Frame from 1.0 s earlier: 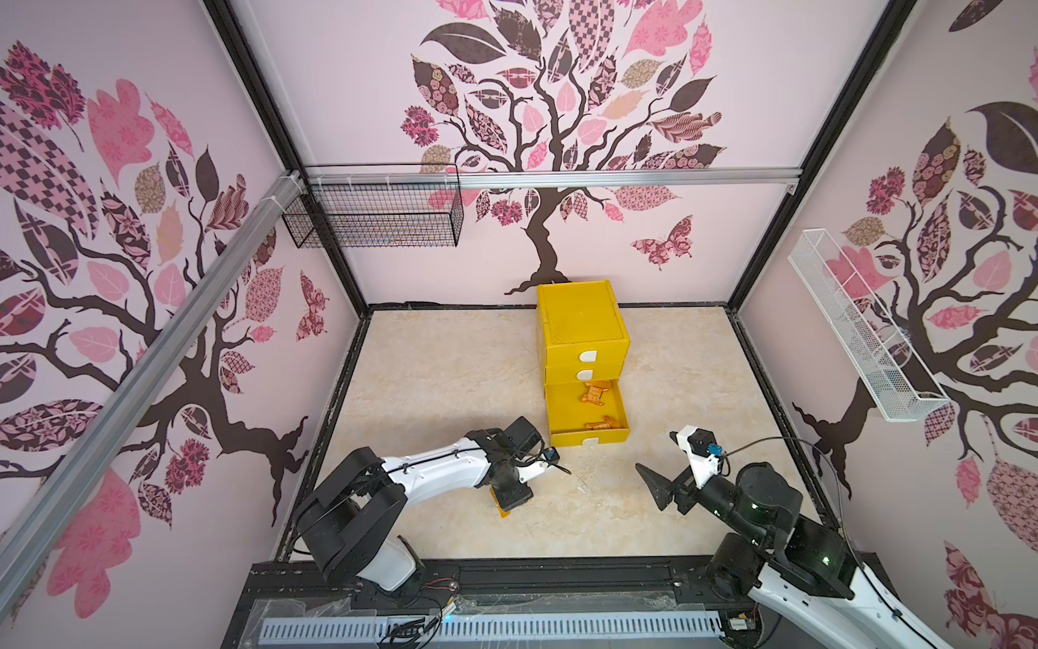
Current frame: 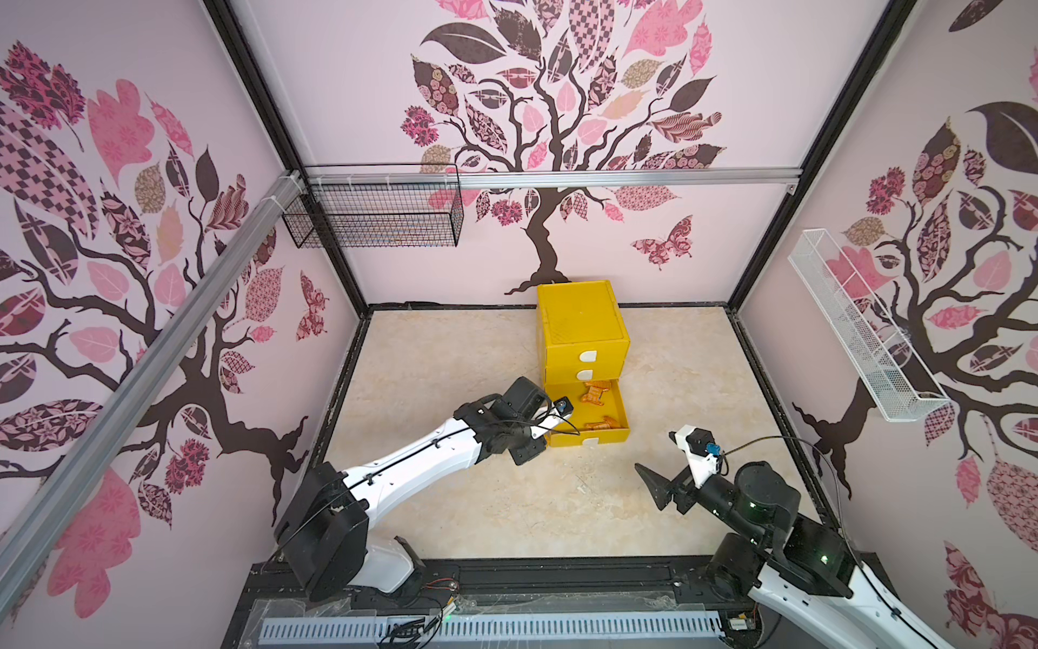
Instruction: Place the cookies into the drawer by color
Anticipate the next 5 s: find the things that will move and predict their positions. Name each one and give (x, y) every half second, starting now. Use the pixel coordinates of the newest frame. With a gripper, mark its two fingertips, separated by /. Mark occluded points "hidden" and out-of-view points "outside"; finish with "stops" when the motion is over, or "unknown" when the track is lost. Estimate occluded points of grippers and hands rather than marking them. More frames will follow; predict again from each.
orange cookie packet: hidden hidden (564, 419) (564, 419) (564, 419) (564, 419) (564, 419) (563, 405) (561, 389) hidden hidden
yellow drawer with white handle: (587, 414) (587, 414) (587, 414) (587, 414) (587, 414) (587, 414) (587, 414) (584, 403) (580, 387) (579, 376) (579, 376)
robot's left gripper: (533, 431)/(540, 444) (565, 391)/(572, 404) (570, 371)/(587, 401) (563, 326)/(592, 360) (553, 301)/(586, 327) (543, 308)/(575, 329) (545, 310)/(577, 332) (544, 310)/(576, 331) stops
robot's right gripper: (636, 465)/(668, 435) (636, 464)/(669, 434) (636, 464)/(669, 434) (633, 462)/(667, 433) (614, 445)/(650, 424) (624, 451)/(660, 446) (615, 447)/(646, 448) (601, 420)/(626, 425) (591, 400)/(611, 407) (590, 388)/(605, 397) (598, 395)/(614, 404)

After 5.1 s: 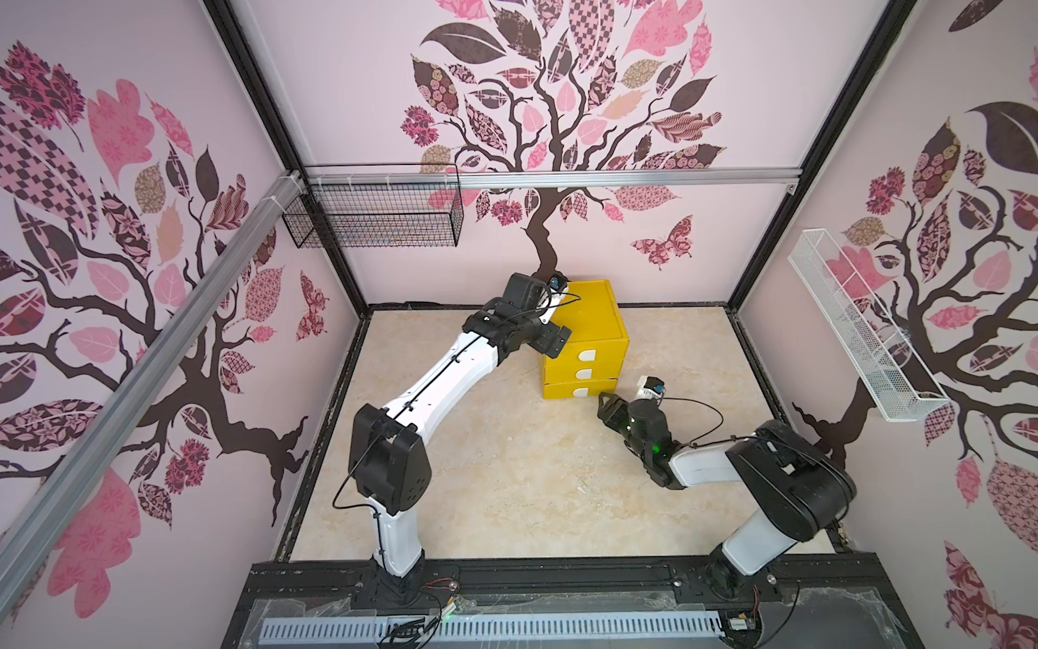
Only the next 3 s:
robot's left gripper: (532, 314)/(565, 335) (461, 308)/(501, 322) (414, 362)/(452, 364) (419, 388)/(455, 389) (411, 396)/(448, 395) (406, 389)/(443, 386) (406, 389)/(443, 386)
robot's right gripper: (601, 394)/(618, 403) (614, 394)/(646, 402) (645, 375)/(685, 378) (667, 382)/(707, 385) stops

